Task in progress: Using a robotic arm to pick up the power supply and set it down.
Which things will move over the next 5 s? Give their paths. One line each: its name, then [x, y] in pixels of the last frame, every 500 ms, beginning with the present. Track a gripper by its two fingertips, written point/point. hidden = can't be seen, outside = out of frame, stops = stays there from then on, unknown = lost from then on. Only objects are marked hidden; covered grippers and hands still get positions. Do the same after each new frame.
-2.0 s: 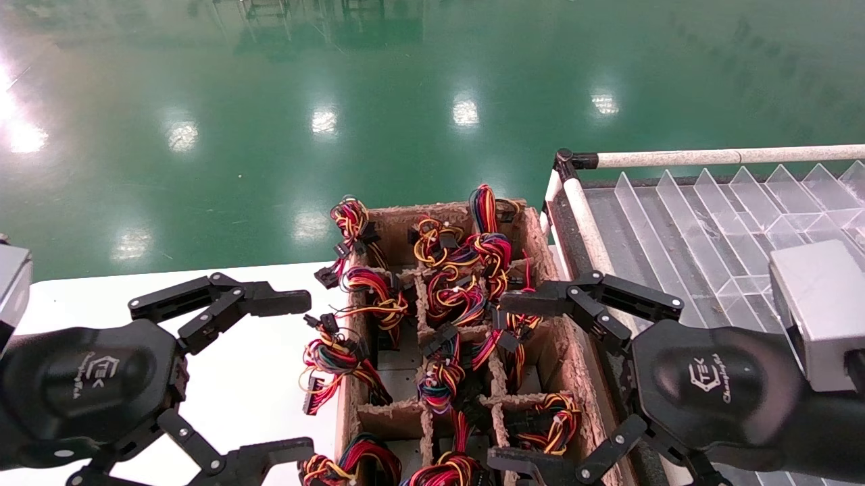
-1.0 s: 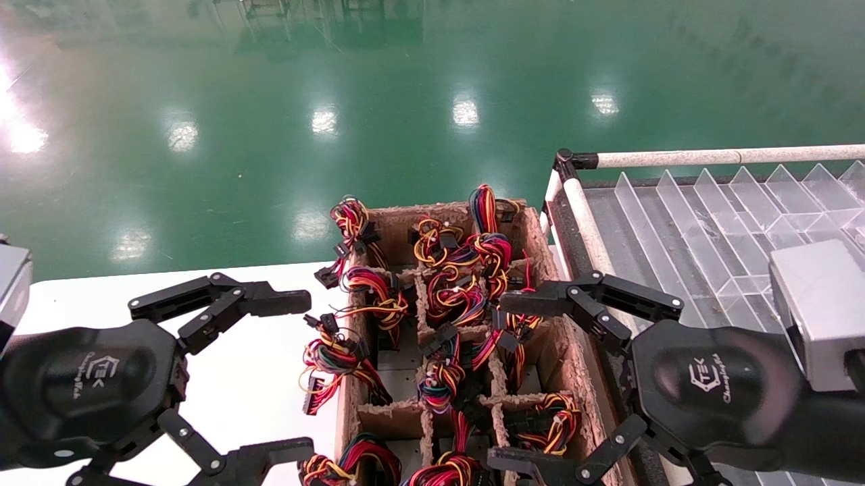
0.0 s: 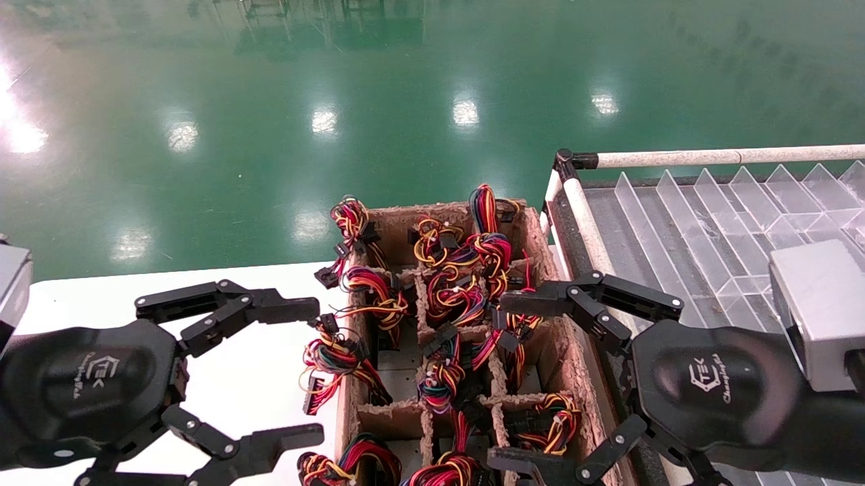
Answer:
grey power supply with coloured cables: [522, 362] [522, 362] [522, 362] [521, 361] [519, 360] [517, 360] [528, 331] [558, 258] [580, 138] [602, 122] [622, 147]
robot's left gripper: [317, 441]/[315, 312] [331, 410]/[329, 332] [337, 380]/[336, 356] [338, 372]/[337, 364] stops
robot's right gripper: [524, 464]/[526, 339] [524, 412]/[533, 307] [532, 357]/[551, 292] [527, 377]/[544, 320] [520, 364]/[536, 325] [522, 356]/[529, 338] [530, 329]/[535, 317] [605, 155]/[612, 140] outside outside [693, 30]/[701, 17]

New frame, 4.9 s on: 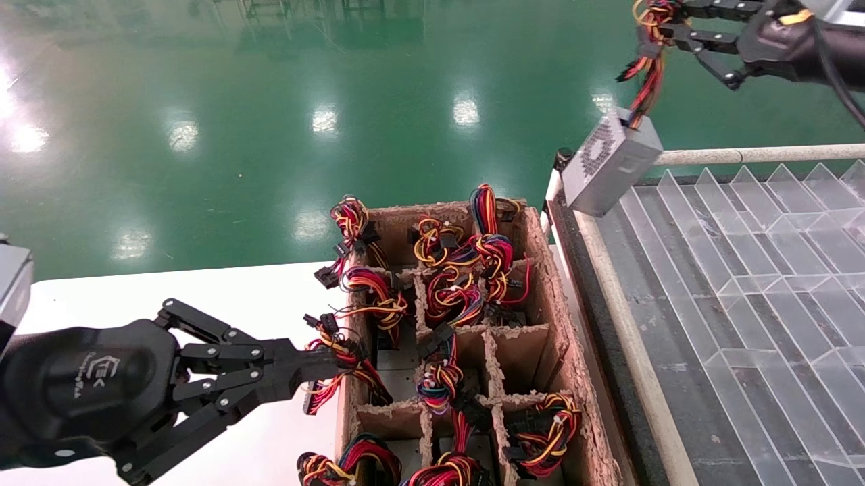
grey power supply with coloured cables: [618, 146] [641, 154] [619, 165] [615, 173] [613, 175] stops
robot's left gripper: [338, 372]/[337, 364] [338, 372]/[337, 364] [338, 372]/[337, 364] [338, 372]/[337, 364] [338, 372]/[337, 364] [338, 372]/[337, 364] [338, 372]/[337, 364] [337, 382]/[336, 355] [330, 414]/[327, 330] [316, 441]/[315, 312] [311, 450]/[310, 307]
robot's right gripper: [686, 25]/[695, 12] [686, 56]/[694, 44] [633, 80]/[640, 70] [625, 92]/[632, 82] [631, 75]/[642, 60] [635, 42]/[663, 8] [615, 83]/[657, 29] [583, 153]/[622, 90] [545, 279]/[567, 200] [524, 480]/[524, 350] outside/[523, 355]

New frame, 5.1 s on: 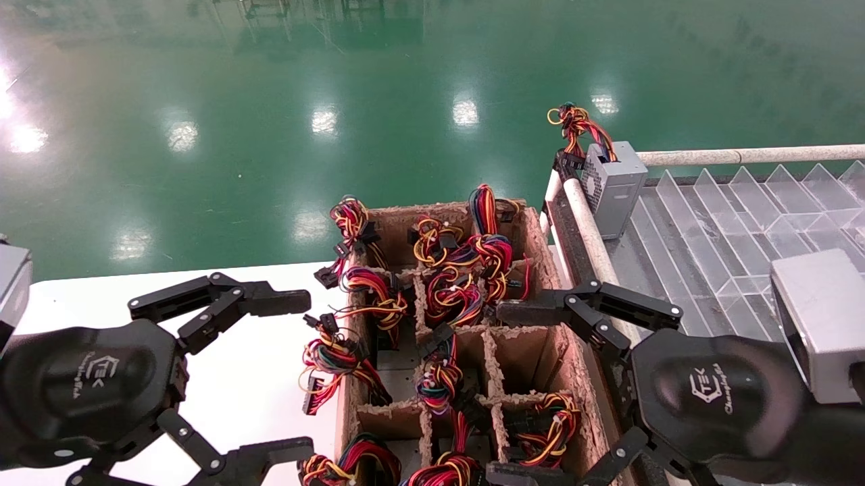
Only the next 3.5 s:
robot's right gripper: [524, 482]/[524, 351] [524, 470]/[525, 343] stops

